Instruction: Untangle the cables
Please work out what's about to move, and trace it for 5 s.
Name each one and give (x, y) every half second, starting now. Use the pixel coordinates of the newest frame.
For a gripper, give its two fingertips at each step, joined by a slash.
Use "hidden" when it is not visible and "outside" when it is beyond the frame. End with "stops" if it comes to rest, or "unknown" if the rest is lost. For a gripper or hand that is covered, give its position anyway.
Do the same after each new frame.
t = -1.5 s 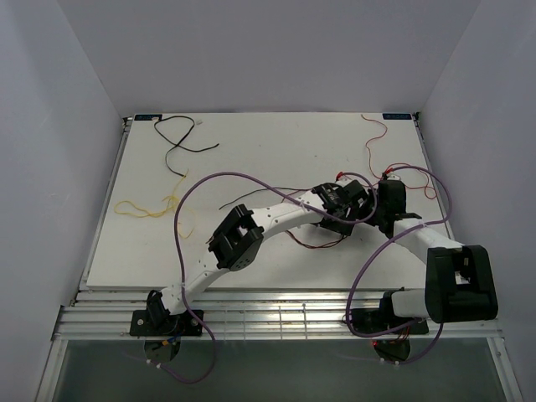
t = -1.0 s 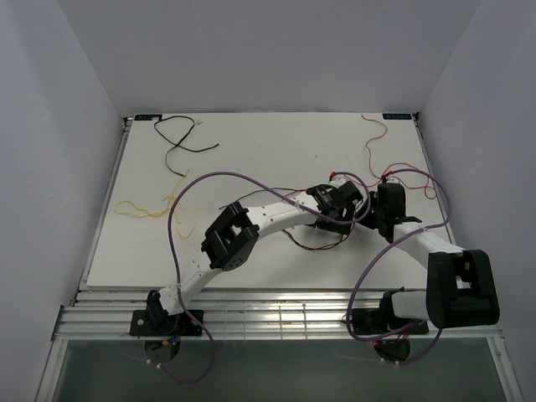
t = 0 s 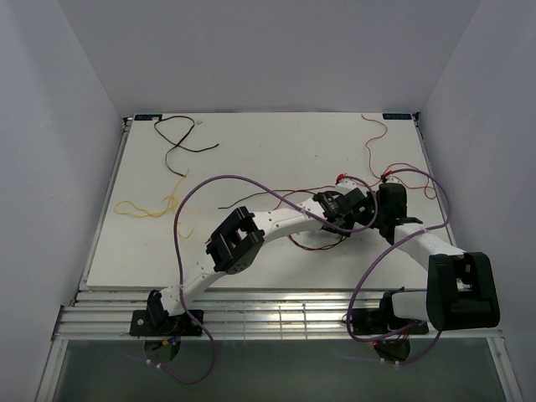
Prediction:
thin black cable: (302, 214) (300, 214) (298, 214) (295, 211) (294, 205) (253, 179) (206, 144) (199, 109) (302, 71) (310, 116) (324, 103)
thin red cable: (312, 217) (312, 218) (312, 219) (311, 219) (310, 217) (288, 190) (242, 155) (194, 140) (256, 158) (260, 168) (267, 167)
robot's left gripper: (317, 223)/(340, 231) (305, 215)/(330, 216) (313, 209)/(338, 209) (313, 210)/(323, 212) (312, 211)/(312, 211) (257, 143)/(257, 143) (189, 83)/(189, 83) (209, 30)/(209, 30) (273, 24)/(273, 24) (321, 54)/(321, 54) (314, 49)/(314, 49)
robot's right gripper: (353, 214)/(353, 214) (352, 219)/(352, 219) (351, 222)/(351, 222) (351, 221)/(351, 221) (352, 219)/(352, 219) (374, 182)/(374, 182) (436, 102)/(436, 102) (354, 108)/(367, 103) (309, 156)/(325, 140) (276, 180)/(293, 167) (257, 174)/(277, 170)

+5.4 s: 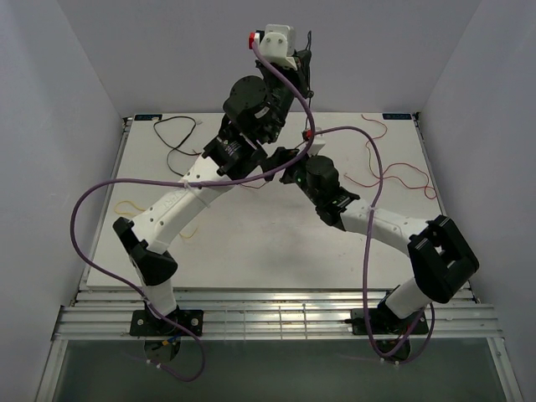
thin black cable: (312, 105) (294, 111) (335, 151) (337, 172) (302, 183) (297, 187) (281, 178) (235, 140) (224, 96) (260, 76) (283, 145)
thin red cable: (264, 166) (268, 170) (335, 186) (353, 185) (321, 185) (311, 190) (330, 176) (395, 160) (434, 140) (428, 122) (404, 141)
robot's left gripper: (310, 51)/(310, 51) (295, 43)/(295, 43) outside (198, 46)/(228, 50) (304, 137)/(312, 154) (324, 157)/(337, 169) (313, 162)/(313, 162) (206, 111)/(206, 111) (216, 33)/(216, 33) (249, 30)/(249, 30) (277, 137)/(277, 137)
robot's right gripper: (260, 160)/(284, 158) (274, 159)/(274, 159) (365, 141)/(365, 141) (368, 114)/(368, 114) (334, 128)/(334, 128) (315, 132)/(315, 132) (335, 128)/(335, 128) (437, 100)/(437, 100) (457, 62)/(457, 62) (447, 34)/(447, 34) (403, 89)/(403, 89)

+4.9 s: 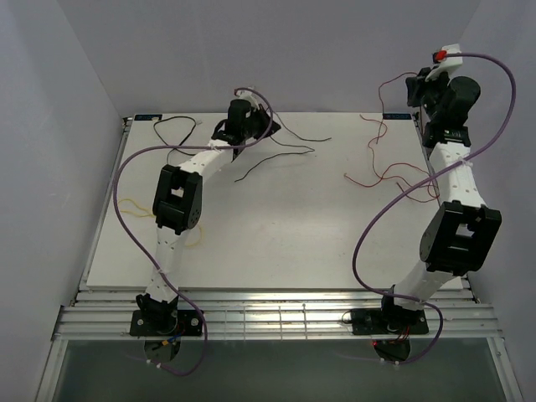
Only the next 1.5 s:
thin red cable: (406, 138) (394, 160) (379, 185) (377, 188)
robot's left gripper: (279, 126)/(279, 126) (259, 160)/(279, 154) (236, 131)/(260, 125) (196, 136)/(224, 127)
robot's right gripper: (408, 78)/(408, 78) (388, 136)/(390, 136) (379, 132)/(401, 136) (387, 119)/(414, 122)

